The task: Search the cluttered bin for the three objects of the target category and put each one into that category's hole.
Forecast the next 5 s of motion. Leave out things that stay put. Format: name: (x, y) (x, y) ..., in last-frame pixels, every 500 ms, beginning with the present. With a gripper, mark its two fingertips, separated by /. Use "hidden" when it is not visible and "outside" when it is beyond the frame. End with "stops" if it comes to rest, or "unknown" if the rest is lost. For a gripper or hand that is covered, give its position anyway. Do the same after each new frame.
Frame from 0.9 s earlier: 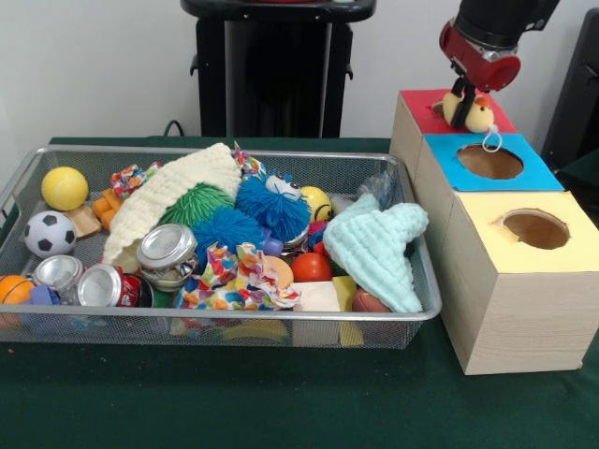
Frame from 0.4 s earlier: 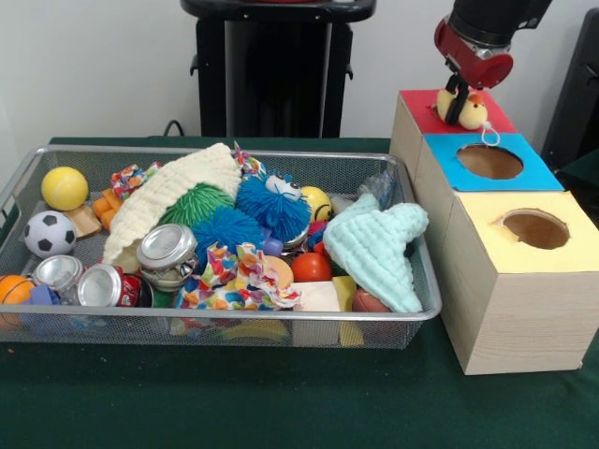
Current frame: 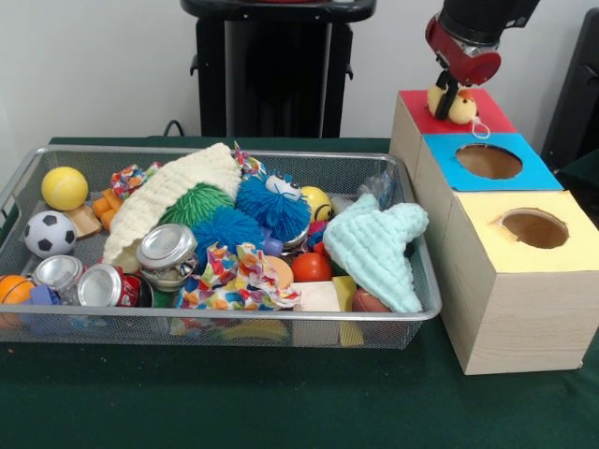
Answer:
gripper: (432, 108)/(431, 108) (433, 109)/(419, 91) (430, 98)/(417, 80) (424, 58)/(411, 39) (428, 56)/(415, 38) (438, 69)/(424, 50) (450, 96)/(435, 79) (454, 105)/(439, 87) (454, 105)/(439, 88) (455, 101)/(440, 83) (453, 112)/(442, 93)

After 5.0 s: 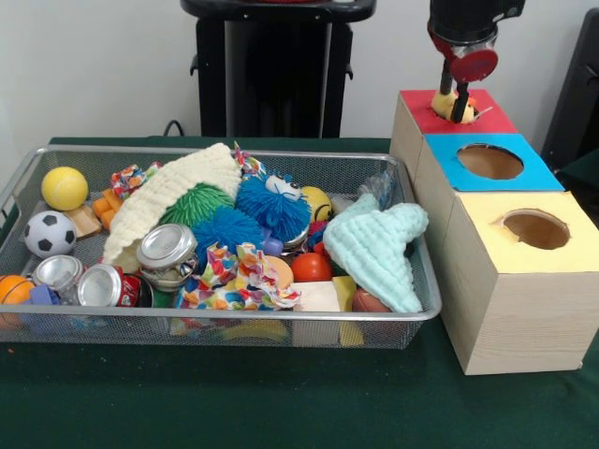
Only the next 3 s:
gripper: (453, 112)/(442, 93) (468, 110)/(457, 91) (480, 108)/(468, 90) (456, 118)/(439, 101) (427, 112)/(410, 94) (390, 93)/(374, 75) (322, 87)/(308, 68)

